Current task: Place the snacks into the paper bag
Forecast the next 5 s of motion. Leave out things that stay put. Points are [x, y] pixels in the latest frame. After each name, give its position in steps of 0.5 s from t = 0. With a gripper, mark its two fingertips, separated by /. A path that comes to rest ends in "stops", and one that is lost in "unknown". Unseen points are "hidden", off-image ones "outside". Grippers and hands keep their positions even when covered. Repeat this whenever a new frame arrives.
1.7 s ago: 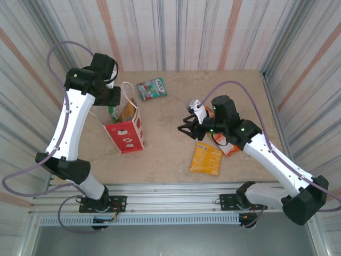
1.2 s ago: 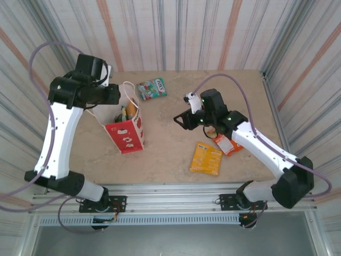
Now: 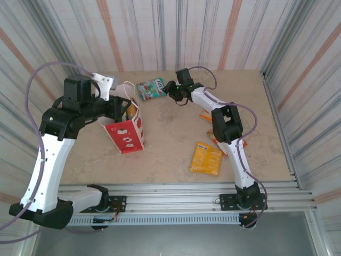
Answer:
teal Fox's candy packet: [152, 89] [152, 89] [152, 89] [153, 91] [177, 90] [182, 106] [180, 133] [180, 135] [180, 136] [177, 133] [152, 109]
robot's left gripper: [120, 100]/[130, 103] [121, 100]/[130, 102] [122, 99]/[132, 101] [122, 98]/[131, 100] [130, 101]/[139, 105] [150, 116]/[157, 125] [166, 122]/[168, 136] [173, 126]/[173, 138] [174, 121]/[174, 136] [176, 127]/[176, 132] [170, 123]/[170, 124]
robot's right gripper: [163, 90]/[170, 95] [164, 91]/[170, 95] [163, 89]/[167, 92] [165, 93]/[165, 93] [176, 86]/[176, 86] [188, 102]/[188, 102] [190, 125]/[190, 125] [189, 128]/[189, 128] [188, 129]/[188, 129] [187, 129]/[187, 129] [189, 125]/[192, 112]

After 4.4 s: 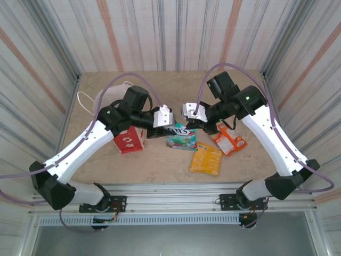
teal Fox's candy packet: [181, 137] [155, 112] [130, 88] [113, 77] [116, 104] [122, 109] [125, 111] stops
robot's left gripper: [176, 124]/[175, 134] [172, 128]/[172, 129] [143, 94]/[143, 94] [103, 81]/[103, 81] [113, 99]/[113, 99] [118, 95]/[127, 95] [112, 91]/[124, 92] [166, 104]/[175, 110] [191, 140]/[199, 143] [192, 151]/[200, 152] [189, 154]/[197, 154]
robot's right gripper: [187, 129]/[187, 129] [188, 129]/[189, 116] [185, 118]/[192, 108] [179, 119]/[185, 110] [177, 121]/[183, 112] [177, 122]/[183, 113] [188, 117]/[196, 112] [209, 123]/[219, 126] [217, 157]/[226, 162] [216, 158]/[224, 165] [215, 160]/[221, 166]

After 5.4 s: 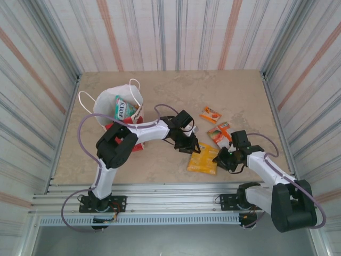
yellow snack packet: [204, 158] [201, 156] [197, 144] [179, 104] [134, 78] [104, 85] [105, 105] [109, 110] [112, 115] stops
robot's left gripper: [193, 153]/[200, 152] [194, 155]/[199, 154] [194, 142]/[195, 142] [175, 102]/[176, 102] [120, 74]/[120, 74] [95, 92]/[96, 92] [102, 102]/[102, 103] [106, 104]/[108, 104] [108, 101]/[118, 100] [127, 97]/[137, 98] [172, 107]/[180, 111]
robot's right gripper: [213, 160]/[217, 164] [209, 159]/[212, 162] [209, 144]/[215, 151] [201, 125]/[208, 129] [187, 126]/[195, 128] [185, 128]/[194, 130] [185, 128]/[194, 131] [185, 128]/[194, 131] [185, 128]/[194, 131] [206, 120]/[216, 124] [232, 124]/[243, 130]

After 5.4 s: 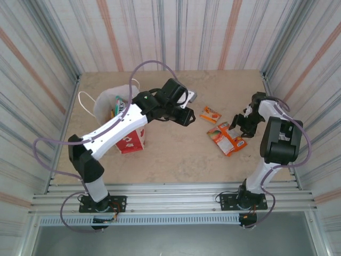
large orange snack packet: [227, 139] [221, 139] [221, 139] [221, 139] [220, 138] [207, 124] [188, 104] [122, 82] [92, 92] [114, 99] [124, 104]
robot's left gripper: [186, 116]/[194, 120] [197, 125]/[204, 126] [203, 136]/[210, 135] [204, 140]/[211, 139] [211, 139]/[215, 137] [208, 130]/[210, 130] [182, 102]/[184, 103] [111, 87]/[113, 88] [89, 99]/[92, 100] [110, 99]/[112, 99] [122, 101]/[124, 101]
robot's right gripper: [229, 129]/[240, 136] [219, 138]/[230, 143] [224, 131]/[234, 138] [224, 133]/[231, 138] [222, 134]/[228, 138] [227, 120]/[235, 126] [215, 116]/[225, 120] [203, 120]/[213, 123] [200, 122]/[210, 125] stops

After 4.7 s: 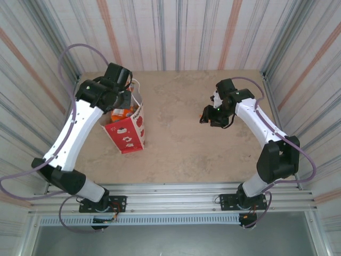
large orange snack packet: [123, 102] [125, 105] [125, 106] [125, 108] [126, 110] [126, 109] hidden hidden hidden hidden [126, 109]
small orange snack packet: [210, 115] [210, 115] [210, 115] [210, 115] [210, 115] [210, 115] [210, 115] [210, 115] [210, 114] [210, 113] [202, 114]
robot's left gripper: [119, 100]/[121, 100] [121, 103]/[123, 103] [119, 110]/[121, 110] [125, 112]/[127, 112] [119, 108]/[129, 108] [109, 100]/[119, 99] [149, 107]/[157, 110] [172, 110]/[180, 114] [175, 108]/[183, 112] [178, 111]/[186, 116] [184, 119]/[188, 130]
robot's right gripper: [200, 122]/[210, 125] [201, 124]/[210, 127] [200, 124]/[210, 127] [200, 125]/[209, 128] [200, 125]/[209, 128] [200, 124]/[210, 126] [212, 119]/[222, 124] [213, 120]/[221, 124] [213, 119]/[215, 120] [216, 115]/[216, 115] [207, 122]/[207, 122]

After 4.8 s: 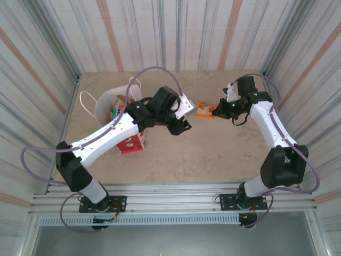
small orange snack packet: [206, 110] [196, 121] [191, 122] [190, 122] hidden [119, 91] hidden [108, 117] stops
robot's left gripper: [183, 118]/[189, 127] [187, 124]/[189, 136] [191, 119]/[192, 129] [189, 123]/[189, 125] [174, 103]/[175, 104] [116, 96]/[117, 96] [108, 105]/[109, 104] [106, 100]/[117, 99] [85, 96]/[98, 93] [75, 100]/[89, 96] [73, 102]/[86, 98]
robot's right gripper: [212, 114]/[213, 114] [201, 124]/[202, 124] [198, 125]/[198, 125] [197, 124]/[198, 125] [210, 110]/[213, 115] [202, 116]/[207, 120] [197, 120]/[202, 124] [195, 121]/[201, 125] [187, 117]/[193, 120] [181, 118]/[187, 121] [178, 115]/[184, 118]

